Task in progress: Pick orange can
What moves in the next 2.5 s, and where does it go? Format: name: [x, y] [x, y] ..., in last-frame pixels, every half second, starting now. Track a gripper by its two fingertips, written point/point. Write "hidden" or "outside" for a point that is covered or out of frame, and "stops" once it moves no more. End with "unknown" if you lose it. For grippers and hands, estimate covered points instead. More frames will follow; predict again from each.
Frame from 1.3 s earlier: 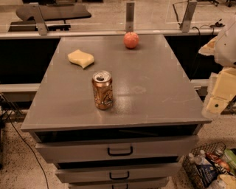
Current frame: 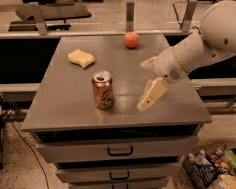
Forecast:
orange soda can: [103, 90] [103, 90] [103, 90] [103, 90] [102, 89] [105, 83]
robot gripper: [140, 109]/[141, 65] [124, 108]/[125, 68] [112, 108]/[113, 70] [102, 105]/[104, 72] [94, 97]/[100, 78] [96, 90]/[103, 72]

